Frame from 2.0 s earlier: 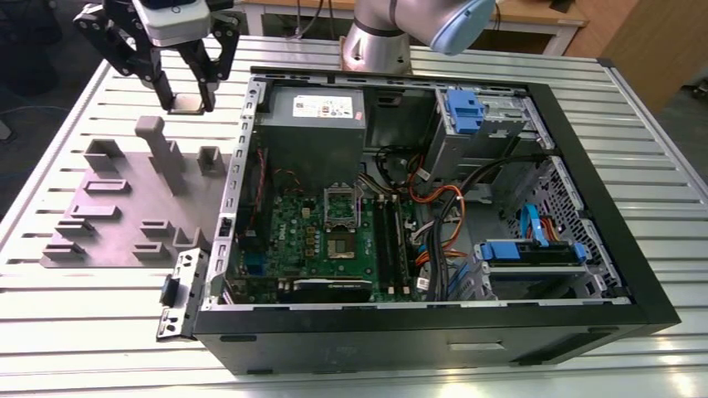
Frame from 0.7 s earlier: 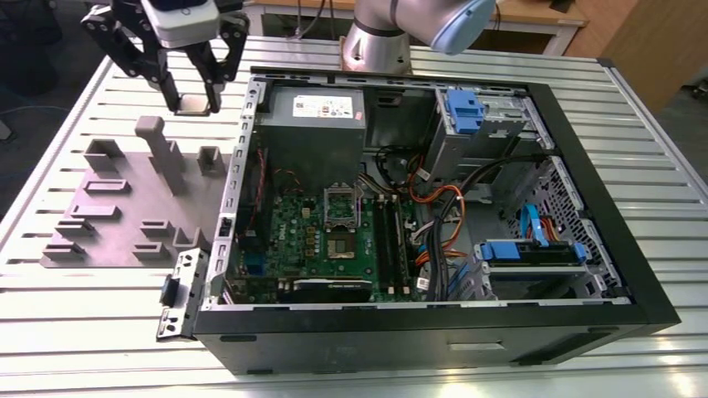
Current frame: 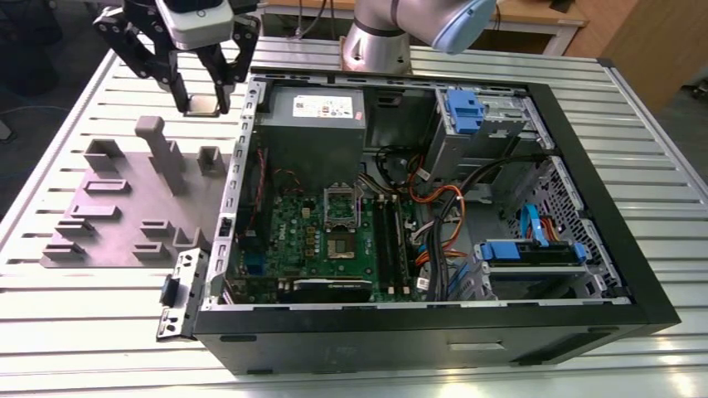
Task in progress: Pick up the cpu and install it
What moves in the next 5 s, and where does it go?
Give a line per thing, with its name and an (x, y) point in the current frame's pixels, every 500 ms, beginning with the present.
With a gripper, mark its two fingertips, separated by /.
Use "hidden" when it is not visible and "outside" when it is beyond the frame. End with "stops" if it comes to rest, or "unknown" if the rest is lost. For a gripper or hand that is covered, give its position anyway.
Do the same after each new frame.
square silver CPU: (202, 106) (202, 108) (206, 108) (213, 108) (223, 108) (233, 108) (243, 108) (256, 109) (267, 110) (269, 110) (272, 113)
gripper: (226, 115)/(191, 114) (226, 117)/(191, 116) (230, 117)/(194, 116) (237, 117)/(202, 116) (247, 117)/(212, 116) (255, 117)/(220, 116) (266, 117)/(231, 117) (278, 117)/(243, 117) (289, 118)/(255, 117) (290, 118)/(255, 118) (289, 123)/(255, 123)

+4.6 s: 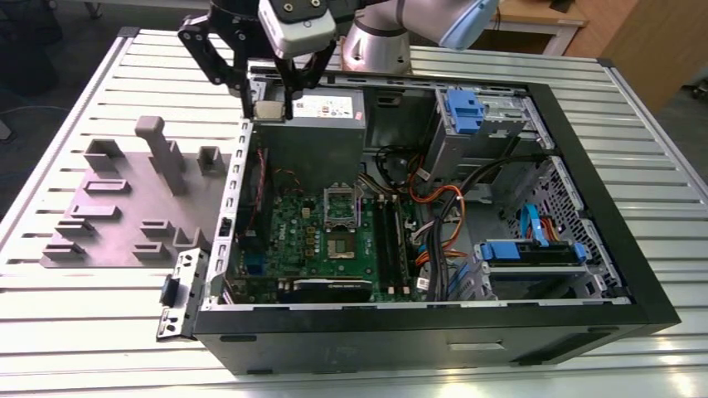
square silver CPU: (269, 111) (272, 114) (278, 117) (287, 120) (295, 123) (304, 126) (319, 127) (333, 128) (345, 128) (352, 128) (354, 129)
gripper: (290, 119)/(255, 119) (290, 124)/(255, 123) (304, 124)/(270, 124) (316, 126)/(281, 125) (316, 132)/(281, 131) (326, 133)/(291, 133) (341, 134)/(307, 133) (355, 134)/(320, 134) (365, 135)/(331, 134) (371, 135)/(337, 134) (373, 135)/(339, 134)

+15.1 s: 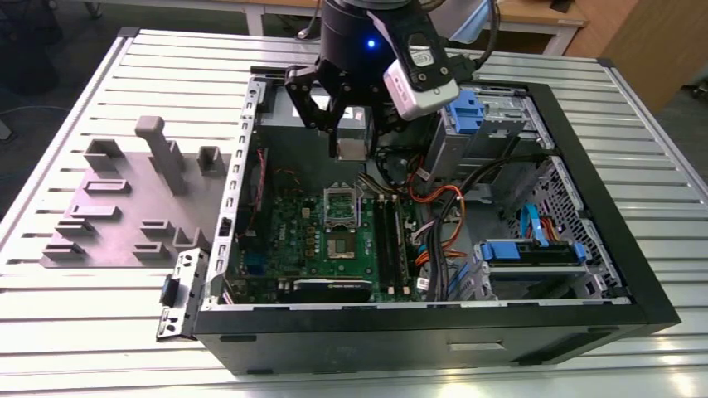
square silver CPU: (352, 149) (351, 151) (351, 153) (351, 155) (351, 156) (351, 158) (351, 160) (350, 165) (350, 170) (349, 175) (348, 179)
gripper: (371, 156)/(338, 155) (371, 157)/(338, 157) (371, 159)/(338, 159) (370, 161)/(338, 160) (370, 162)/(338, 162) (370, 164)/(338, 163) (370, 165)/(338, 165) (370, 170)/(338, 169) (370, 175)/(338, 175) (369, 180)/(337, 180) (367, 184)/(336, 184)

